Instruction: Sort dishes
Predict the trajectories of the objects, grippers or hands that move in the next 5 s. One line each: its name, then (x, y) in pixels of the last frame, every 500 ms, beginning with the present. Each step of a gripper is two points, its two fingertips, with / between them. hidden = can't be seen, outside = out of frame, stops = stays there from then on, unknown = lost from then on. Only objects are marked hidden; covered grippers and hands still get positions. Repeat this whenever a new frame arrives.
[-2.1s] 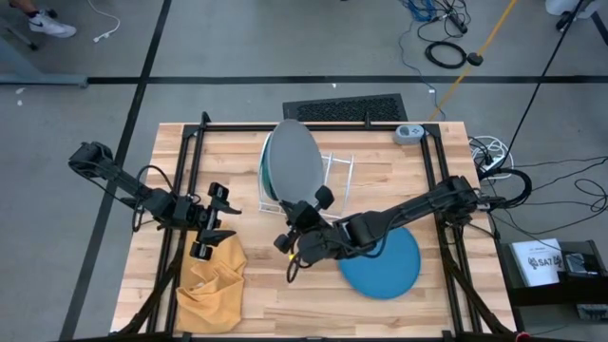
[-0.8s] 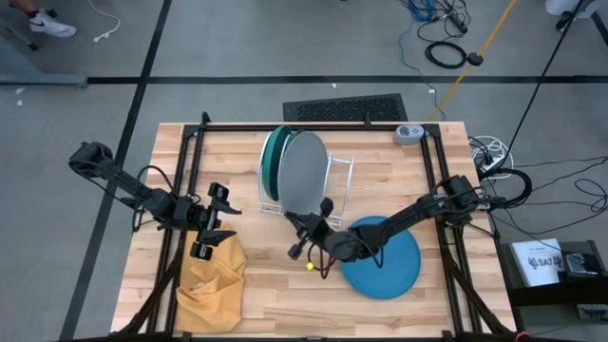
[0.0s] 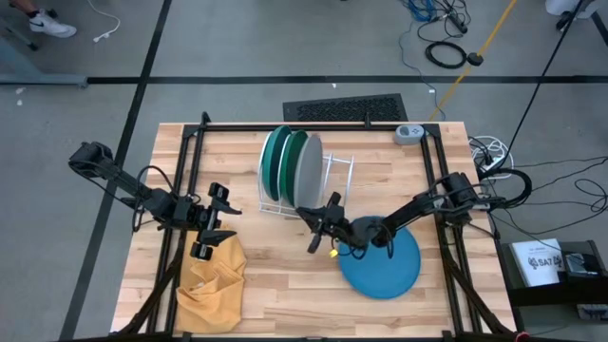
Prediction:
blue plate: (379, 257) (379, 257) (379, 257) (379, 257) (379, 257) (379, 257) (379, 257) (379, 257) (377, 252) (367, 236) (354, 215)
robot's right gripper: (296, 208)/(296, 208) (295, 202)/(295, 202) (297, 206)/(303, 198) (305, 206)/(314, 194) (329, 240)/(337, 226) (323, 280)/(329, 265) (347, 278)/(355, 267) (340, 278)/(349, 268) (352, 274)/(353, 274) (335, 281)/(335, 281) (316, 261)/(316, 261)

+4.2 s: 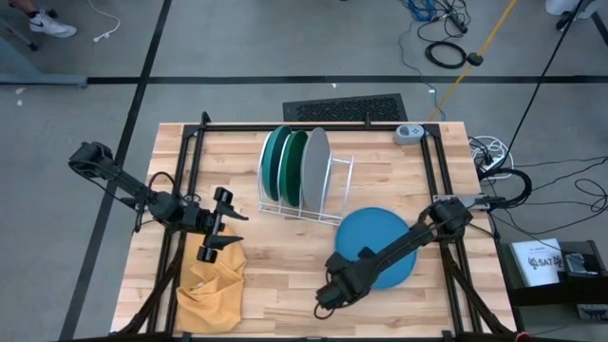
blue plate: (375, 248) (362, 228) (348, 207) (334, 190) (316, 188) (319, 180) (321, 176) (320, 179) (319, 183) (325, 177) (326, 169)
robot's right gripper: (351, 277)/(351, 277) (319, 285)/(319, 285) (316, 250)/(316, 250) (317, 231)/(317, 231) (304, 235)/(304, 235) (305, 223)/(305, 223) (308, 216)/(308, 216) (303, 223)/(303, 223) (300, 226)/(300, 226) (314, 216)/(314, 215) (314, 202)/(314, 202)

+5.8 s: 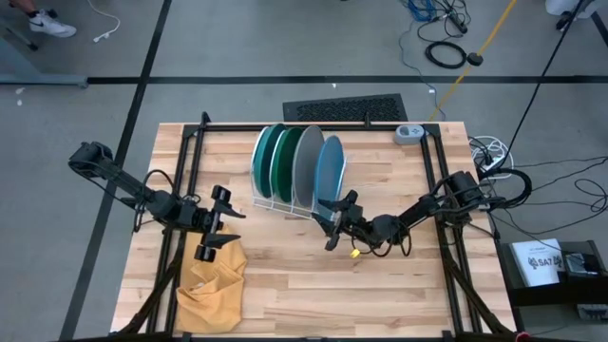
robot's left gripper: (245, 219)/(241, 237) (247, 221)/(243, 238) (254, 217)/(251, 234) (259, 231)/(259, 242) (261, 239)/(261, 239) (235, 215)/(235, 215) (223, 198)/(223, 198) (222, 191)/(222, 191) (221, 188)/(221, 188) (233, 205)/(233, 205) (235, 221)/(235, 221)
robot's right gripper: (312, 212)/(317, 200) (316, 223)/(322, 209) (329, 257)/(332, 242) (346, 273)/(347, 260) (339, 261)/(339, 261) (374, 237)/(374, 237) (368, 217)/(368, 217) (375, 206)/(375, 206) (386, 210)/(386, 210) (387, 216)/(387, 216) (387, 218)/(387, 218)

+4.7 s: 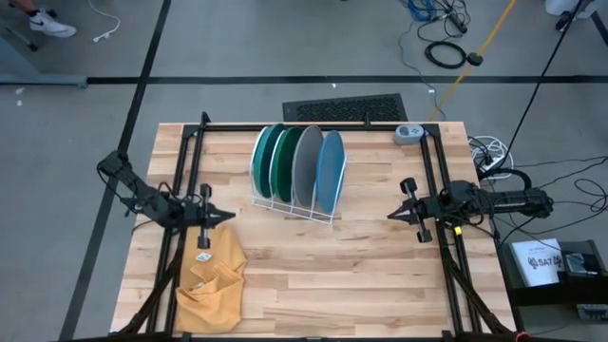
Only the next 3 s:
robot's left gripper: (234, 215)/(234, 215) (236, 218)/(236, 218) (233, 185)/(233, 185) stops

